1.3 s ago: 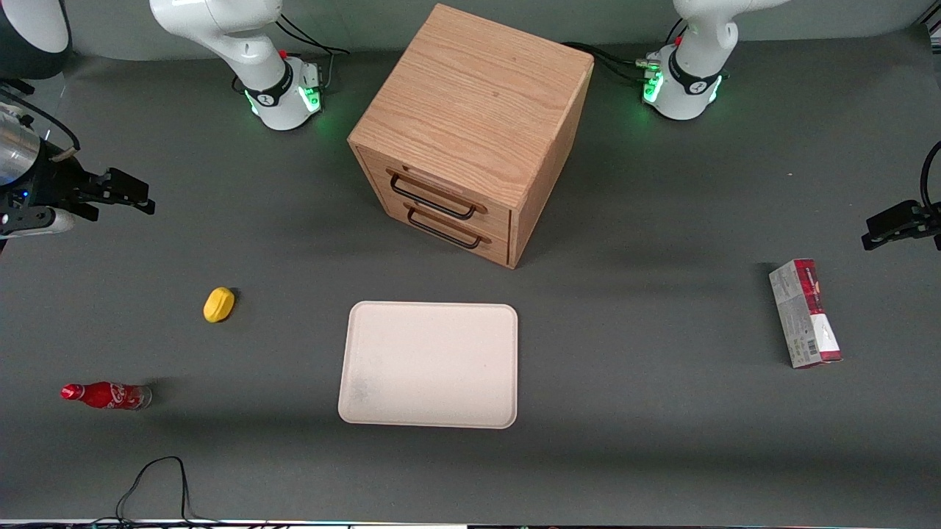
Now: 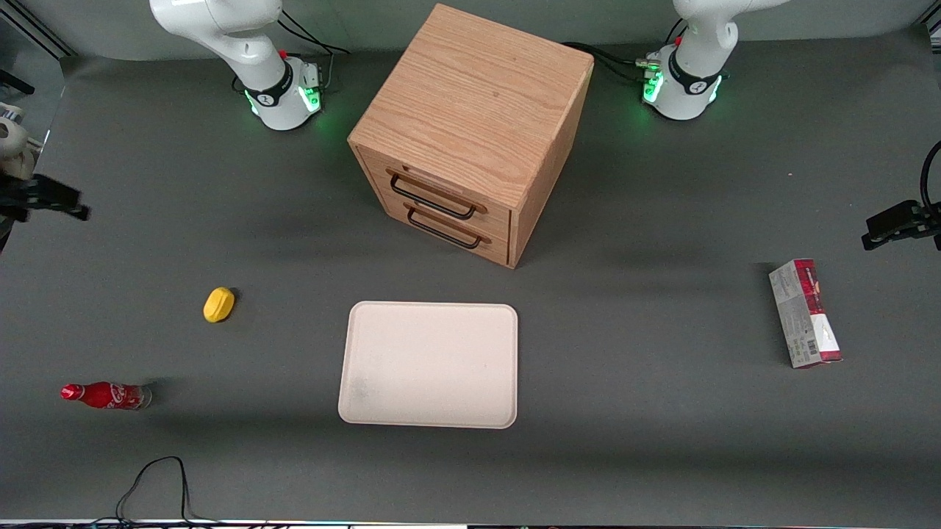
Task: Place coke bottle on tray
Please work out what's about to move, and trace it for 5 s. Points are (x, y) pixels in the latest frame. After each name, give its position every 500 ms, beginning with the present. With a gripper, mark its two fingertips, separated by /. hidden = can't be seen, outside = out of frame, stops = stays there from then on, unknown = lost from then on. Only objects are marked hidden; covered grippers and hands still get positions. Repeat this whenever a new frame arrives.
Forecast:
red coke bottle: (107, 395) (107, 395) (107, 395) (107, 395) (107, 395) (107, 395) (107, 395) (97, 361) (85, 323) (128, 320) (224, 350)
gripper: (33, 218)/(88, 216) outside (12, 368)/(63, 361) (62, 386)/(106, 380) (63, 389)/(106, 383) (78, 387)/(96, 384) (79, 387)/(93, 385) (50, 351)/(64, 348) (32, 292)/(48, 289) (90, 295)/(107, 295) (253, 337)/(268, 340)

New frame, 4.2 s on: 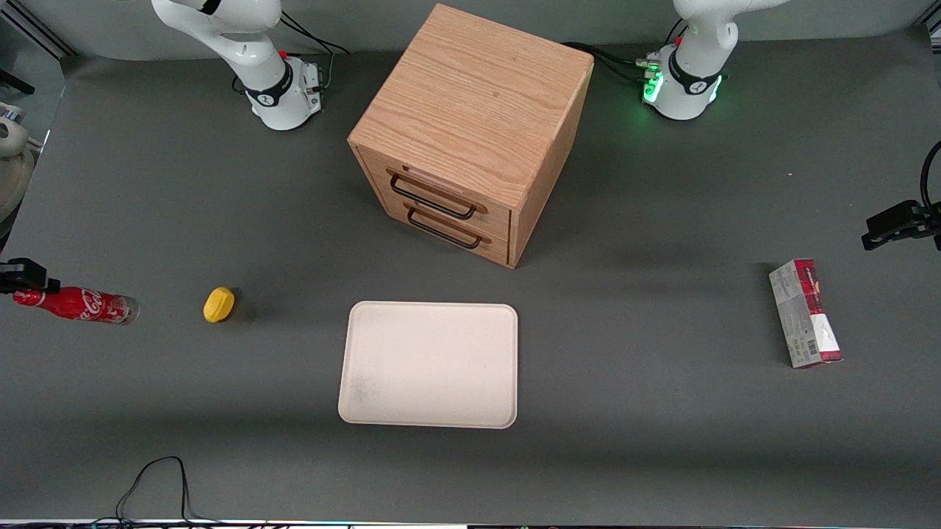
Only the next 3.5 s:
red coke bottle: (79, 304) (175, 335) (271, 365) (346, 390) stops
gripper: (42, 291)/(59, 288) (170, 309)/(187, 311) (298, 356)/(311, 360) (329, 377)/(342, 381) (333, 380)/(346, 383) (322, 378)/(359, 388) (260, 333)/(308, 342) (160, 246)/(211, 249)

